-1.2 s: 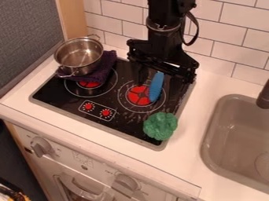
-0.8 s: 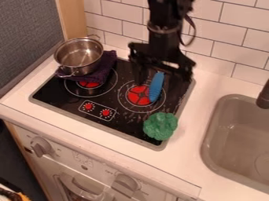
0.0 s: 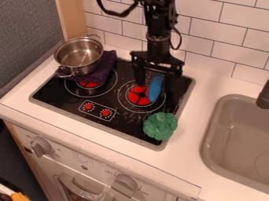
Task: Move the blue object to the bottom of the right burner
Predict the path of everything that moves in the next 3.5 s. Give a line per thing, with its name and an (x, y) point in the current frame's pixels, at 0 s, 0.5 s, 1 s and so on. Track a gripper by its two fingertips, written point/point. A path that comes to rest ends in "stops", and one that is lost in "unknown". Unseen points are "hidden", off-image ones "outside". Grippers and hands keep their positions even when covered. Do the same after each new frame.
blue ribbed utensil: (158, 83) (157, 85) (154, 85) (140, 104) (119, 120) (112, 131) (114, 133) (115, 132)
black robot gripper: (140, 83)/(169, 90) (147, 87)/(167, 92) (147, 87)/(163, 90) (134, 105)/(150, 109) (113, 120)/(128, 126) (103, 130)/(122, 138) (99, 119)/(125, 129) (94, 106)/(128, 119)

